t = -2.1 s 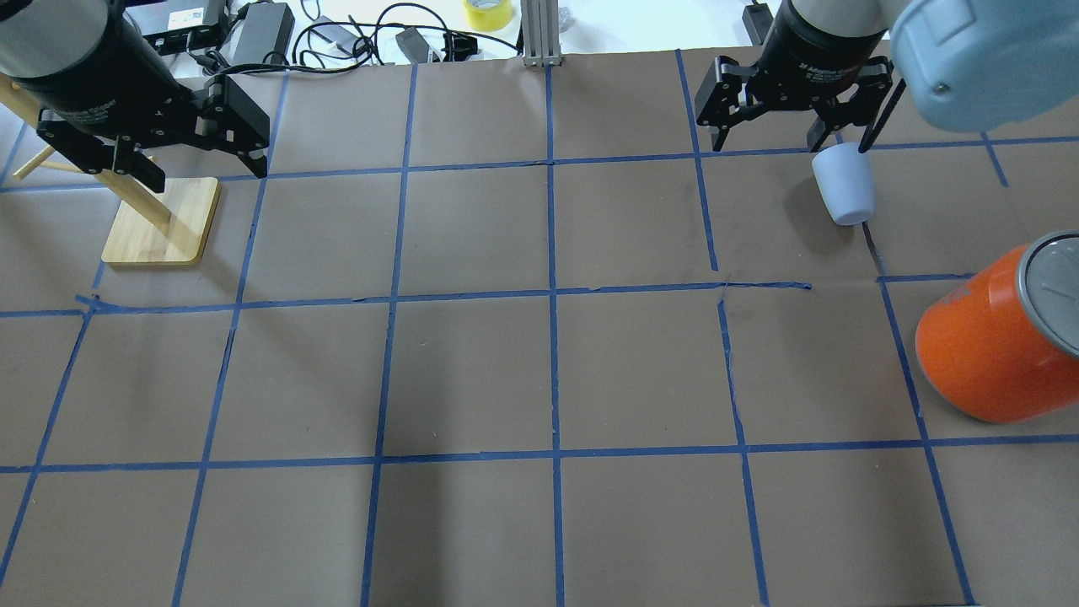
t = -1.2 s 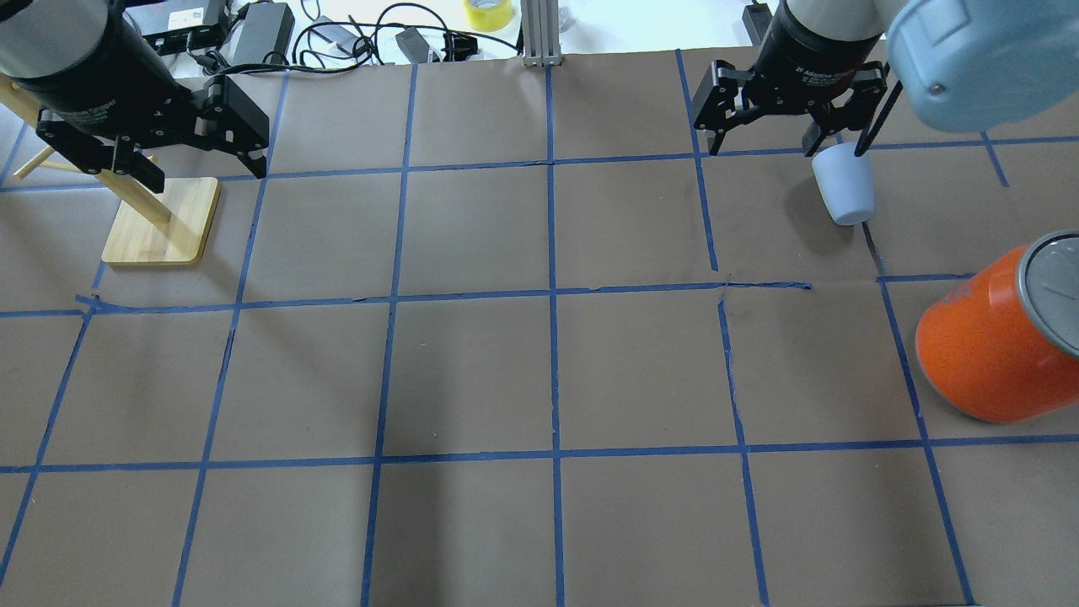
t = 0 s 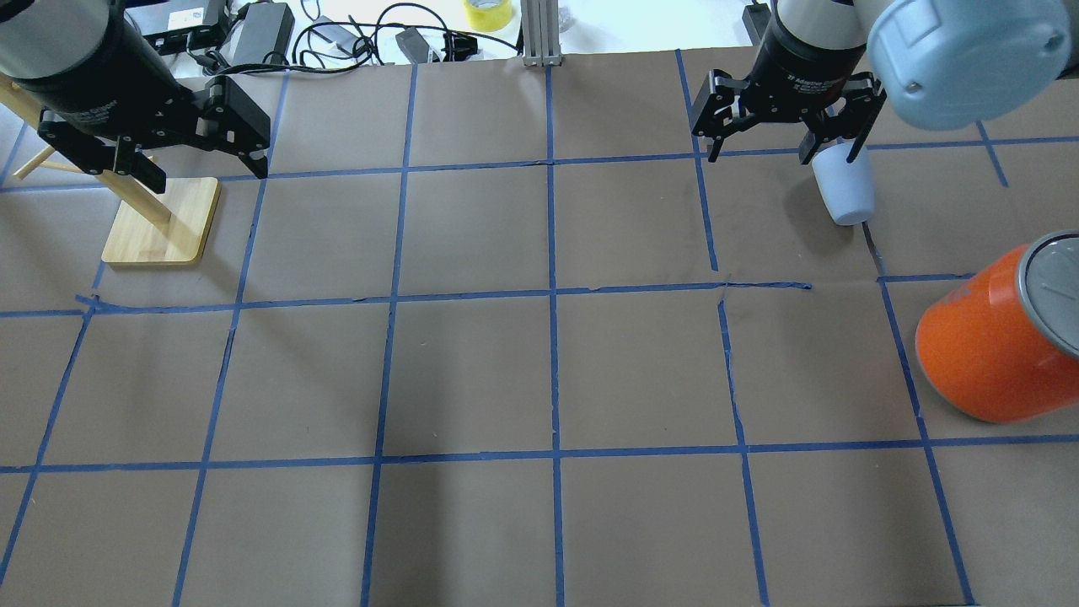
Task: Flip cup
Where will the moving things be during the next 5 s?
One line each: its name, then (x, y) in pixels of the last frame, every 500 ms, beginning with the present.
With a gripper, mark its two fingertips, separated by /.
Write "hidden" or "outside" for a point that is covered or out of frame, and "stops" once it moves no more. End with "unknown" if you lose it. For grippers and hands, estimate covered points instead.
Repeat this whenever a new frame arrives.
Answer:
light blue cup: (845, 184) (845, 184) (845, 184) (845, 184) (845, 184) (845, 184) (845, 184) (840, 180) (795, 177) (662, 177) (540, 180)
robot's right gripper: (715, 155)/(799, 157) (719, 157)/(802, 159) (737, 165)/(819, 169) (807, 144)/(883, 148) (809, 152)/(875, 157) (805, 168)/(866, 172) (816, 186)/(874, 188) (812, 186)/(867, 187) (782, 164)/(830, 161) (642, 163)/(685, 140) (534, 212)/(558, 171)

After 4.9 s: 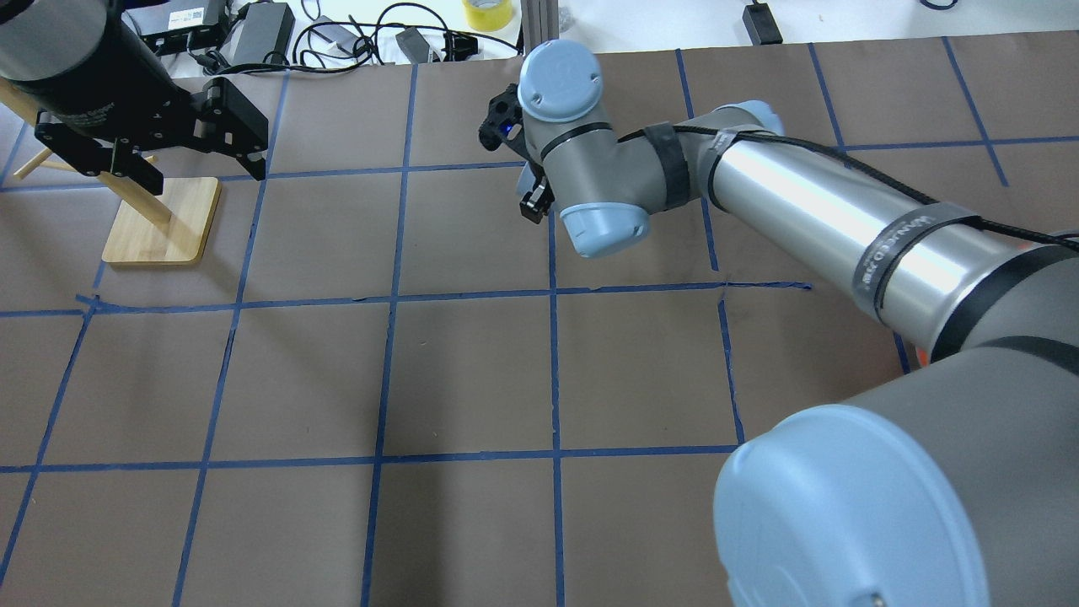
light blue cup: (543, 177) (513, 205) (486, 231) hidden hidden hidden (494, 236) stops
robot's left gripper: (165, 187)/(259, 172) (164, 187)/(258, 172) (164, 187)/(258, 172) (165, 187)/(258, 172) (165, 187)/(258, 172) (165, 187)/(258, 172) (165, 188)/(258, 173) (165, 187)/(259, 173) (172, 184)/(263, 168) (272, 198)/(343, 177) (350, 226)/(406, 203)
robot's right gripper: (544, 208)/(570, 168) (490, 241)/(497, 194) (484, 257)/(488, 210) (488, 270)/(492, 225) (488, 273)/(492, 228) (491, 274)/(494, 228) (490, 259)/(495, 201) (533, 201)/(554, 141) (640, 123)/(702, 89) (749, 131)/(829, 127) (769, 145)/(857, 157)

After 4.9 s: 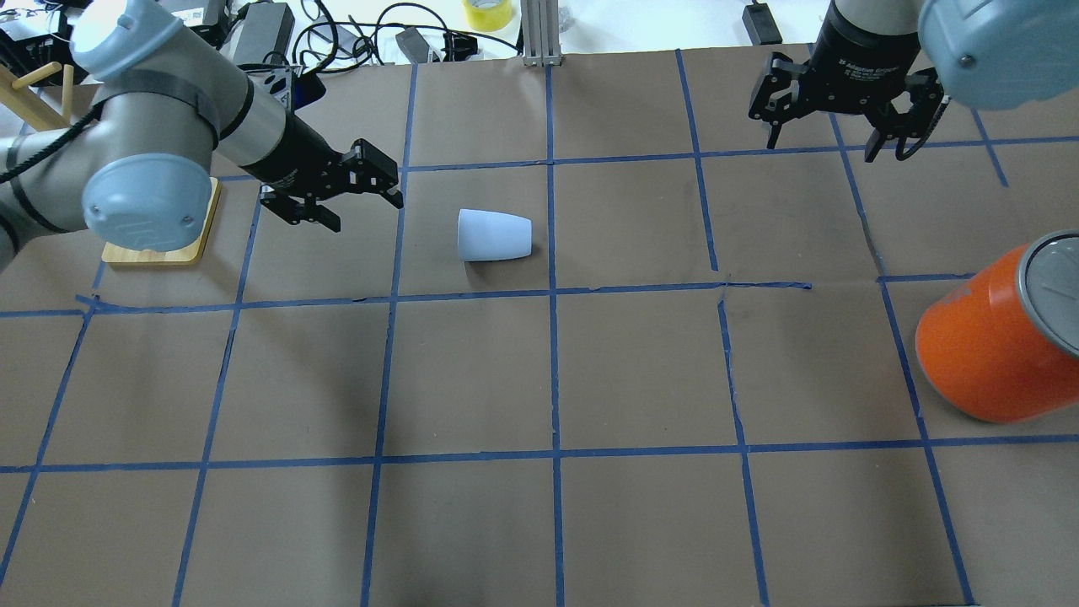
light blue cup: (494, 236) (494, 236) (495, 237) (497, 237) (491, 224) (476, 191) (422, 168) (354, 169) (321, 191) (307, 199) (309, 196)
robot's left gripper: (342, 225)/(399, 202) (409, 238)/(452, 213) (439, 241)/(472, 219) (463, 239)/(486, 222) (476, 229)/(489, 219) (479, 206)/(482, 204) (436, 139)/(438, 137) (344, 156)/(348, 155) (314, 190)/(317, 190) (305, 190)/(323, 193) (263, 156)/(328, 162)
robot's right gripper: (773, 143)/(862, 155) (732, 166)/(818, 175) (723, 163)/(807, 172) (705, 154)/(789, 166) stops

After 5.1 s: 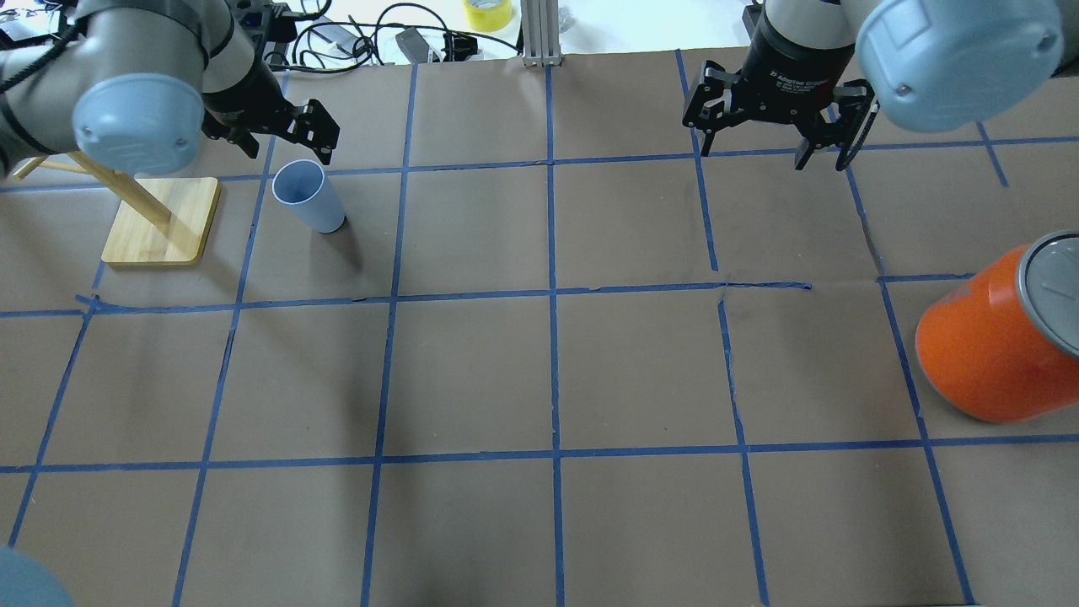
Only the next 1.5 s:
robot's left gripper: (259, 154)/(326, 159) (248, 154)/(331, 157) (275, 168)/(362, 163) (285, 170)/(371, 164)

